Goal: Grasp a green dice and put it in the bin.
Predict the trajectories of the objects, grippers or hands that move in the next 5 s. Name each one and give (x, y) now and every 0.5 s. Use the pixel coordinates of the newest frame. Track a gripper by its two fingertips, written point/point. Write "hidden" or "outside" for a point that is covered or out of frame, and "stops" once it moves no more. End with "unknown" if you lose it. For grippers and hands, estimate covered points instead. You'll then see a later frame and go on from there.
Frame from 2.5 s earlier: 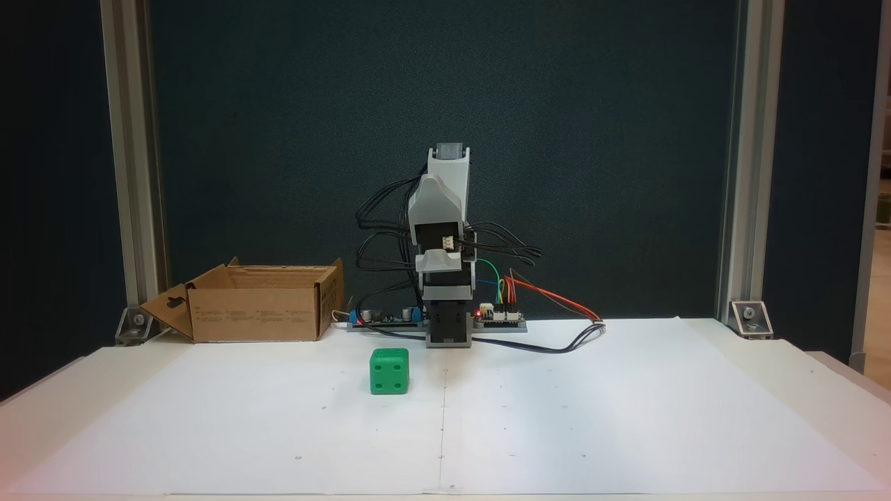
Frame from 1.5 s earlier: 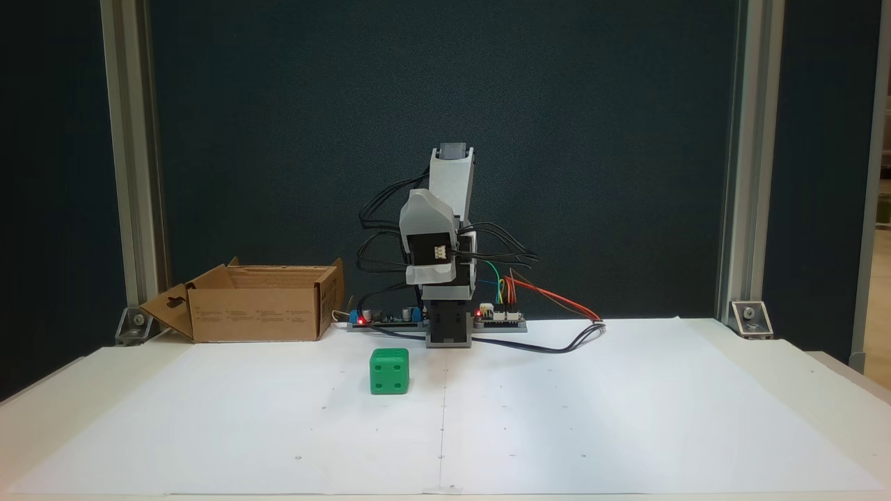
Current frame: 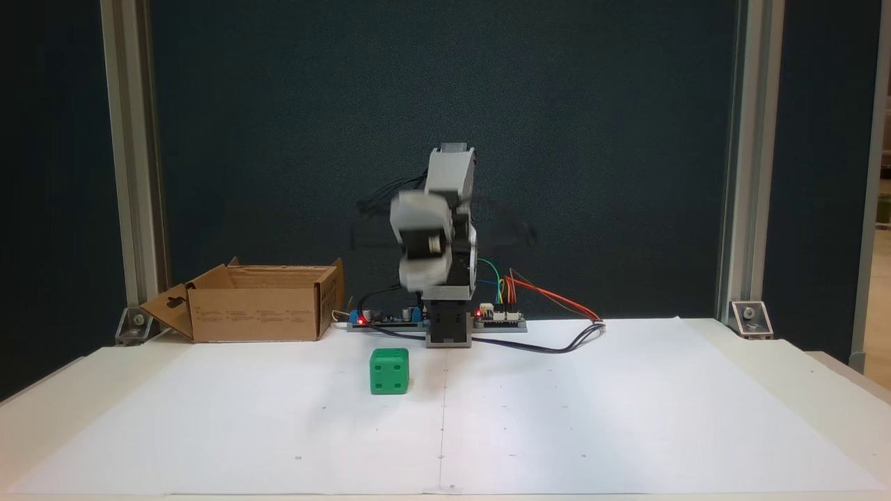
gripper: (413, 178)/(420, 241) (413, 209)/(424, 259) (381, 297)/(399, 293) (375, 293)/(388, 285) (389, 317)/(393, 306) (391, 331)/(395, 317) (392, 361)/(398, 344) (389, 377)/(395, 358) (392, 393)/(399, 370) (389, 408)/(397, 385) (386, 409)/(395, 389)

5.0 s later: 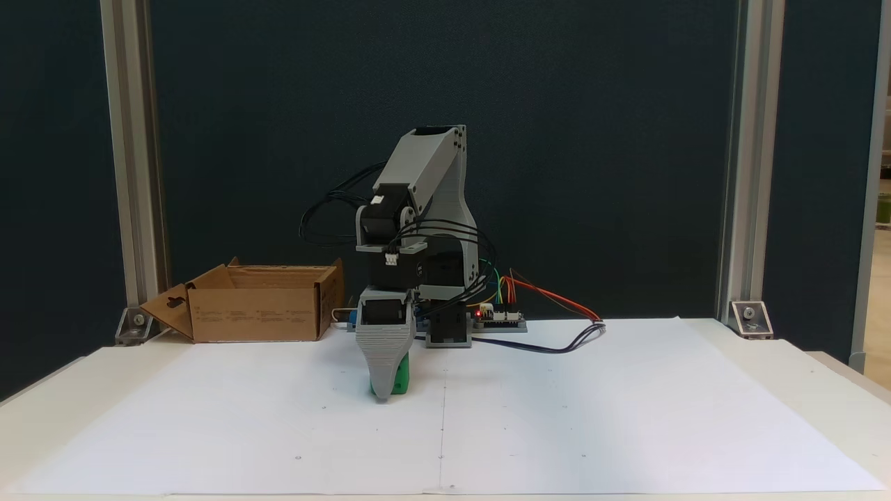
green dice: (388, 372) (389, 340) (361, 268) (301, 235) (267, 239) hidden hidden hidden hidden hidden hidden
gripper: (386, 409)/(395, 389) (393, 399)/(398, 389) (374, 264)/(384, 265) (248, 218)/(272, 227) (236, 269)/(259, 273) (203, 267)/(249, 277) (161, 116)/(205, 172) (404, 223)/(415, 269) (428, 300)/(434, 342) (433, 260)/(437, 316) (439, 174)/(440, 232)

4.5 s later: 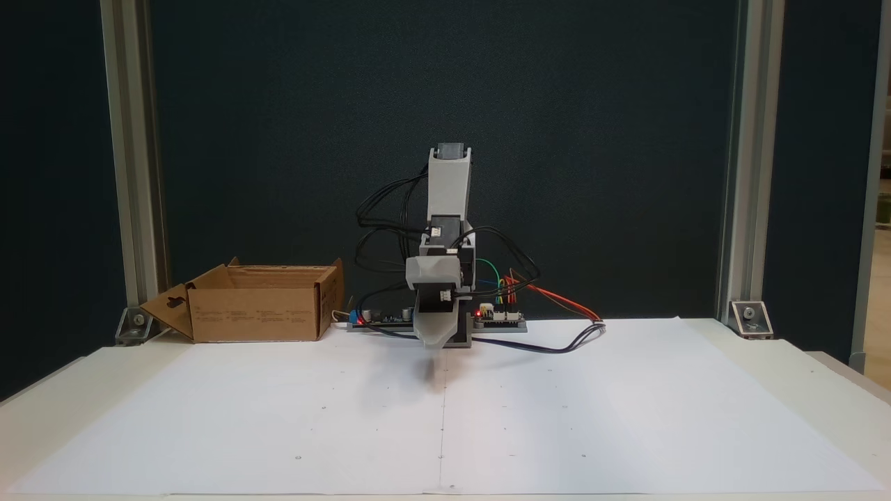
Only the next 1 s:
gripper: (433, 260)/(437, 316) (439, 174)/(440, 232) (439, 158)/(440, 212)

